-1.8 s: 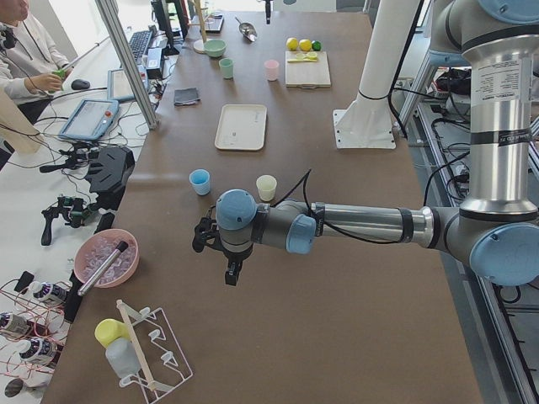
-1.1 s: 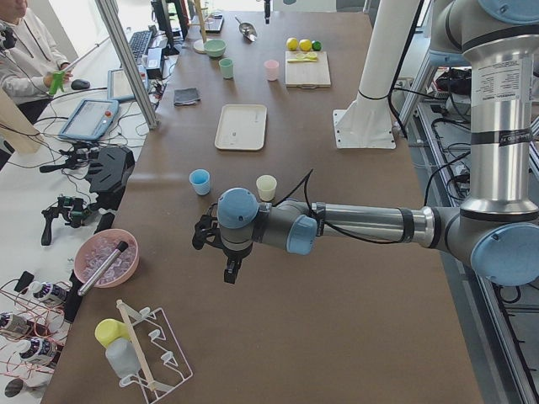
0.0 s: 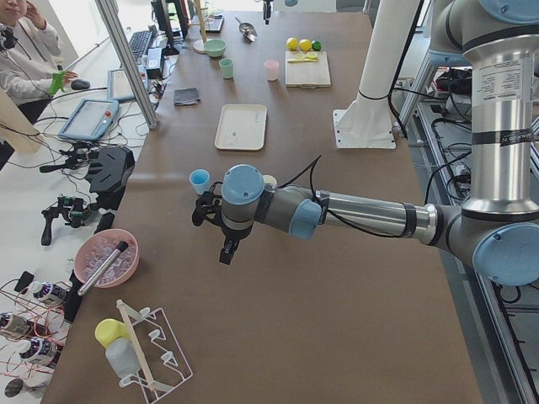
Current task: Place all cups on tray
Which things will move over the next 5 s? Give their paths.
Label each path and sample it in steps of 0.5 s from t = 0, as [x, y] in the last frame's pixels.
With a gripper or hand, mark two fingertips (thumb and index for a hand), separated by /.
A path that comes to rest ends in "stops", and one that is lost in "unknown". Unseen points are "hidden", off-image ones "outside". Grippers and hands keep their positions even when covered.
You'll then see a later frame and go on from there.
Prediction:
pink cup: [271, 70] [271, 70] [271, 70] [271, 70] [271, 70] [271, 70] [271, 70] [271, 70] [265, 76] [254, 87] [251, 99]
hand on the right: [28, 14]/[25, 6] [28, 15]/[26, 7] [29, 16]/[27, 7] [30, 16]/[28, 8] [33, 18]/[31, 11] [44, 41]/[46, 38] [55, 61]/[59, 61] [61, 66]/[66, 69] [63, 68]/[69, 73] stops
robot's left gripper: [228, 257]/[239, 230] [225, 257]/[237, 230] [222, 255]/[235, 228] [228, 227]/[234, 201] [235, 206]/[238, 181] [236, 203]/[238, 178] [236, 203]/[238, 178] [240, 202]/[241, 181] [251, 198]/[251, 182] [256, 199]/[257, 184] [260, 194]/[260, 181]
robot's right gripper: [267, 26]/[265, 22] [266, 26]/[264, 21] [261, 23]/[258, 18] [253, 39]/[251, 35] [262, 56]/[259, 51] [269, 63]/[267, 58] [271, 67]/[269, 63] [271, 68]/[271, 67] [263, 71]/[263, 71] [253, 82]/[253, 82] [251, 97]/[250, 96]

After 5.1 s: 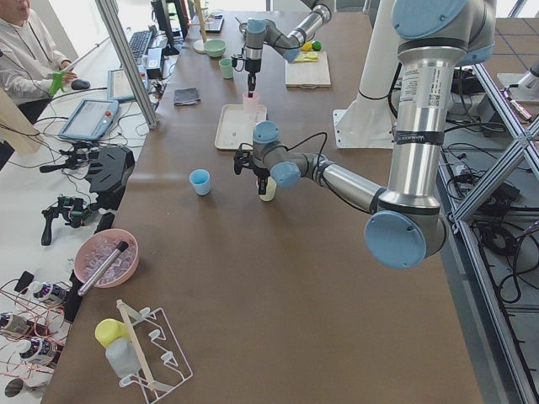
pale yellow cup: [266, 188] [263, 175] [257, 161] [247, 144] [238, 130] stops
green cup: [227, 68] [227, 68] [227, 68] [227, 68] [227, 68] [227, 68] [227, 68] [225, 74] [223, 81] [223, 92] [226, 104]
robot's left gripper: [261, 194]/[262, 181] [263, 190]/[263, 188] [255, 161]/[255, 160] [241, 134]/[241, 134] [236, 133]/[236, 133] [235, 131]/[235, 120] [236, 128]/[236, 112] [233, 127]/[233, 111] [218, 148]/[222, 131] [192, 180]/[201, 163] [184, 200]/[192, 182]
robot's right gripper: [250, 99]/[250, 99] [249, 102]/[249, 101] [246, 100]/[246, 98] [235, 74]/[235, 68] [233, 60]/[233, 53] [229, 56]/[231, 48] [228, 63]/[231, 55] [230, 66]/[231, 63] [225, 69]/[226, 69] [225, 90]/[225, 90] [230, 102]/[231, 102]

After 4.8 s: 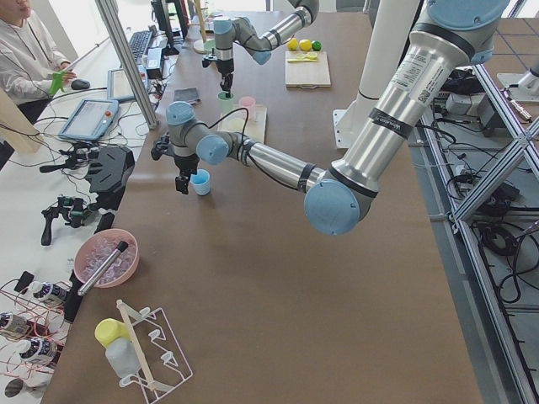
blue cup: [200, 182] [200, 182] [200, 182] [200, 181] [200, 177] [201, 146] [209, 139] [218, 132] [222, 129] stops
robot's left gripper: [185, 196]/[193, 178] [183, 198]/[190, 180] [189, 194]/[195, 176] [192, 198]/[196, 184] [193, 181]/[194, 179] [196, 151]/[196, 150] [214, 131]/[214, 130] [222, 133]/[222, 127] [212, 138]/[212, 121] [194, 170]/[201, 150] [187, 234]/[199, 209]
robot's right gripper: [229, 101]/[229, 100] [231, 103]/[231, 103] [229, 104]/[233, 98] [227, 101]/[232, 94] [224, 98]/[230, 90] [220, 89]/[225, 83] [219, 86]/[225, 79] [220, 84]/[226, 78] [217, 76]/[223, 71] [217, 45]/[221, 41] [231, 26]/[231, 21]

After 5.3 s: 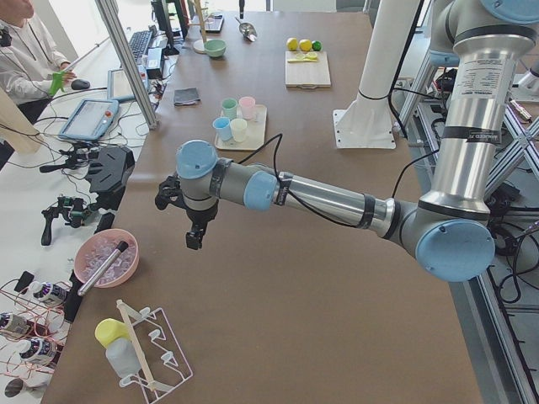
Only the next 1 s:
robot's left gripper: [199, 246]/[211, 220] [214, 256]/[225, 229] [217, 260]/[227, 233]
robot's right gripper: [242, 21]/[242, 15] [250, 17]/[250, 12] [251, 14]/[251, 9]

